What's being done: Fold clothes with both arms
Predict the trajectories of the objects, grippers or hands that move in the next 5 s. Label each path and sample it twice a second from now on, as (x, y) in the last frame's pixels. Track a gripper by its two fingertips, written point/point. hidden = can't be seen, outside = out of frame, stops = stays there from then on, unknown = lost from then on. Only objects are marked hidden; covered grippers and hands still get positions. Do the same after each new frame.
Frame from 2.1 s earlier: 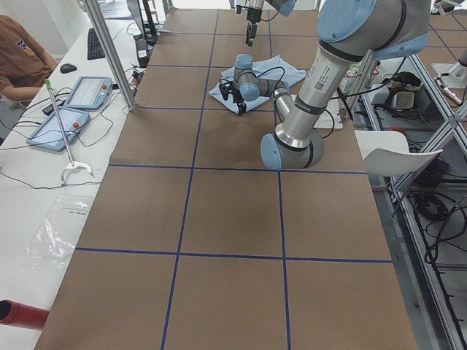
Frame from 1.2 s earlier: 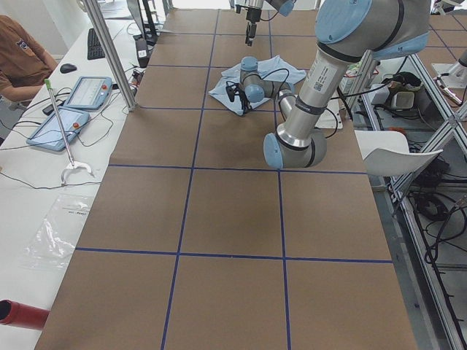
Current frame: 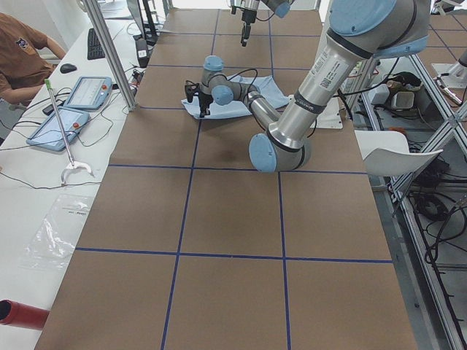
light blue shirt: (236, 98) (222, 104) (219, 106) (216, 106) stops
robot's left gripper: (202, 117)/(202, 117) (181, 124)/(181, 124) (171, 122)/(171, 122) (165, 122)/(165, 114) (169, 126)/(169, 111) (186, 117)/(186, 101) (195, 115)/(195, 98) (196, 116)/(195, 100) (197, 116)/(196, 100) (199, 114)/(198, 99) (205, 111)/(204, 95)
robot's right gripper: (244, 47)/(242, 44) (243, 47)/(242, 44) (243, 47)/(242, 44) (242, 50)/(241, 47) (242, 62)/(240, 58) (246, 84)/(244, 75) (254, 99)/(249, 89) (256, 101)/(251, 91) (257, 101)/(252, 90) (254, 97)/(249, 86) (252, 84)/(248, 73)

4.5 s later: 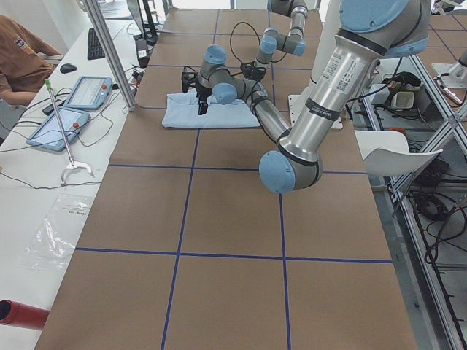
robot's left gripper: (200, 114)/(199, 98) (205, 111)/(204, 95) (207, 110)/(205, 94) (206, 111)/(205, 96) (205, 114)/(204, 98) (205, 114)/(204, 98) (205, 113)/(204, 97) (207, 111)/(206, 95) (213, 110)/(211, 94) (236, 116)/(233, 101) (259, 121)/(254, 108)
robot's right gripper: (254, 96)/(249, 86) (252, 83)/(248, 72) (247, 72)/(242, 62) (234, 84)/(230, 73) (228, 94)/(223, 83) (229, 94)/(224, 83) (228, 92)/(222, 80) (215, 74)/(210, 63) (214, 66)/(210, 57) (224, 60)/(220, 52) (231, 59)/(228, 52)

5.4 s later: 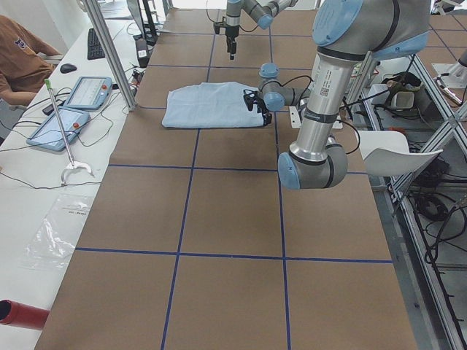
robot's left gripper: (265, 125)/(259, 113) (268, 126)/(263, 116) (267, 125)/(264, 118) (267, 126)/(263, 119) (266, 126)/(263, 120) (265, 123)/(264, 121) (261, 117)/(261, 117) stops
robot's right gripper: (232, 60)/(229, 53) (233, 60)/(230, 54) (232, 60)/(230, 54) (233, 61)/(230, 54) (232, 61)/(230, 54) (232, 61)/(230, 54) (233, 61)/(231, 55) (243, 74)/(245, 67) (256, 89)/(262, 82) (260, 93)/(266, 85) (259, 96)/(266, 88)

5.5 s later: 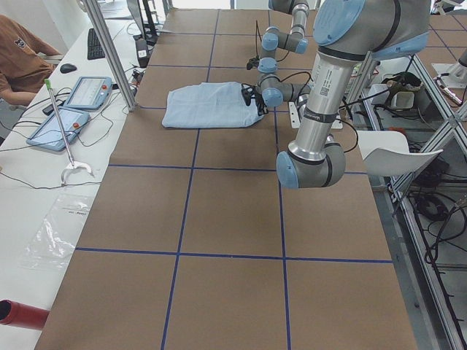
light blue shirt: (215, 106) (215, 106) (215, 106) (215, 106) (215, 106) (215, 106) (224, 106) (232, 106) (236, 106) (229, 107) (223, 108)
robot's left gripper: (259, 115)/(259, 115) (259, 116)/(259, 116) (259, 116)/(259, 116) (259, 116)/(259, 116) (259, 117)/(259, 117) (260, 114)/(260, 114) (268, 104)/(268, 104) (283, 100)/(283, 100) (273, 99)/(273, 99) (240, 98)/(240, 98) (222, 108)/(222, 108)
robot's right gripper: (258, 97)/(265, 89) (258, 98)/(264, 90) (258, 98)/(263, 92) (259, 98)/(262, 94) (260, 96)/(260, 96) (259, 94)/(259, 93) (264, 89)/(264, 88) (282, 82)/(282, 82) (267, 81)/(267, 81) (243, 82)/(243, 82) (226, 81)/(226, 80)

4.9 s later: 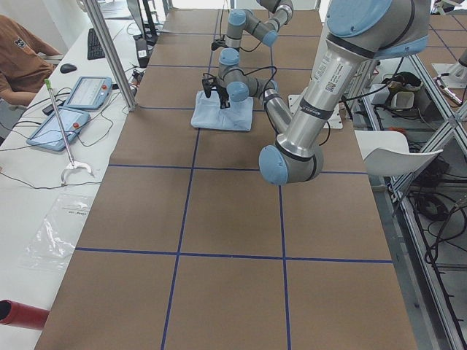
robot's left gripper: (223, 108)/(223, 108) (216, 111)/(216, 111) (213, 114)/(213, 114) (209, 116)/(209, 116) (207, 118)/(206, 114) (201, 123)/(198, 109) (182, 134)/(182, 118) (155, 167)/(163, 151) (152, 217)/(169, 199) (167, 239)/(183, 219) (183, 247)/(196, 225)
robot's right gripper: (228, 81)/(228, 80) (215, 84)/(215, 84) (211, 87)/(211, 87) (208, 90)/(208, 90) (206, 91)/(208, 90) (203, 89)/(209, 83) (199, 71)/(203, 64) (202, 40)/(201, 32) (213, 19)/(209, 12) (225, 12)/(221, 7) (228, 12)/(227, 6)

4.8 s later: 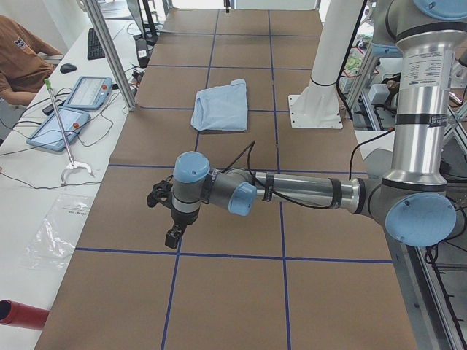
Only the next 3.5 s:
robot's left gripper: (175, 246)/(189, 225) (193, 246)/(203, 223) (202, 248)/(211, 224) (203, 249)/(211, 224) (206, 245)/(210, 219) (208, 240)/(209, 214) stops

